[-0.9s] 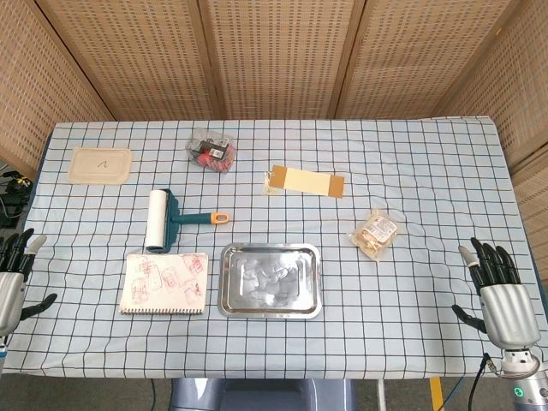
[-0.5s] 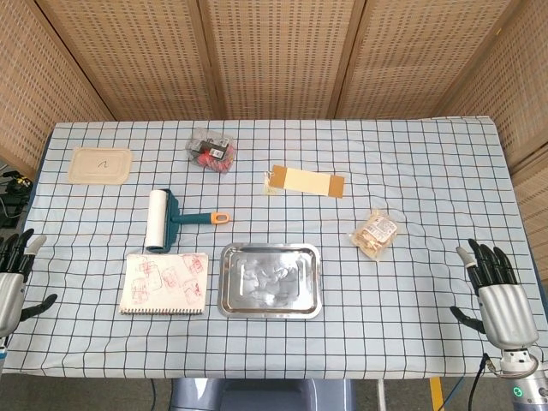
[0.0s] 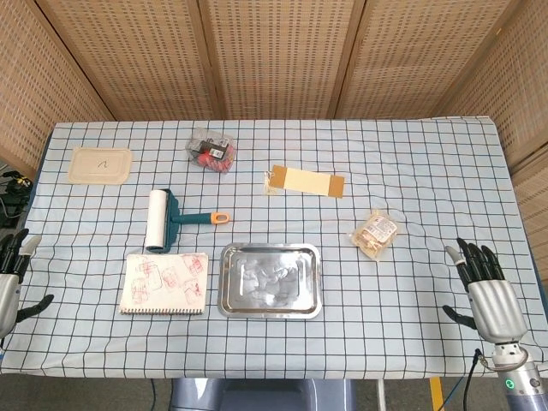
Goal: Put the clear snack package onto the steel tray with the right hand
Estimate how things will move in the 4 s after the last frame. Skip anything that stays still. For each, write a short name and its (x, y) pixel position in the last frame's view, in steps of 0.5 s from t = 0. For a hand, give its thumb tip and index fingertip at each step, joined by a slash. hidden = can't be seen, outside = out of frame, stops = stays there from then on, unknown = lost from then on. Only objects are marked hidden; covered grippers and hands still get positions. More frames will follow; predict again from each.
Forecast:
clear snack package: (374, 235) (374, 235) (374, 235) (374, 235) (352, 245) (306, 262) (274, 280) stops
right robot hand: (444, 307)/(447, 247) (405, 270)/(402, 213) (391, 262)/(386, 212) (383, 256)/(378, 212) (365, 257)/(360, 223) (320, 272)/(310, 235) (295, 279)/(284, 238) (345, 265)/(334, 214) (402, 278)/(400, 225)

